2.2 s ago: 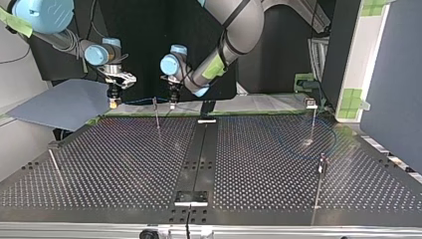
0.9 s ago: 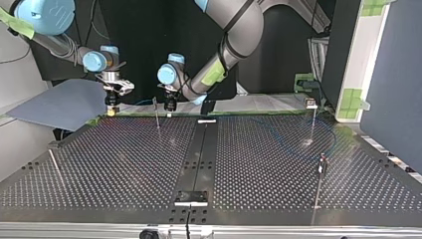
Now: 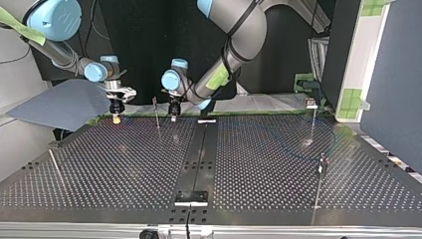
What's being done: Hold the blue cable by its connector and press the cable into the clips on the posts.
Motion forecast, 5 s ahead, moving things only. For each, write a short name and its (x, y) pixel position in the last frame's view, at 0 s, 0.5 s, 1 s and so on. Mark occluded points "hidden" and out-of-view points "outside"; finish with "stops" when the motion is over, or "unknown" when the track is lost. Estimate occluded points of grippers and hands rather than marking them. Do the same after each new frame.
blue cable: (260, 127) (260, 127) (262, 122) (263, 118) (264, 116) stops
robot's left gripper: (174, 120) (173, 120) (175, 115) (174, 102) (164, 99) (157, 95) (157, 94) (157, 92) (155, 94) (156, 102) (157, 102)
robot's right gripper: (120, 119) (121, 120) (123, 120) (124, 120) (125, 120) (126, 120) stops

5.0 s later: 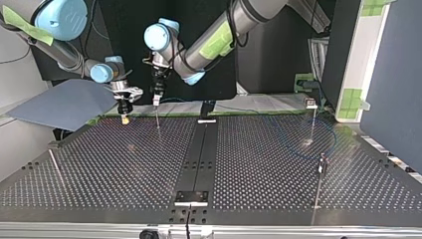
robot's left gripper: (157, 102) (158, 102) (159, 102) (166, 97) (176, 89) (191, 75) (204, 61) (215, 52) stops

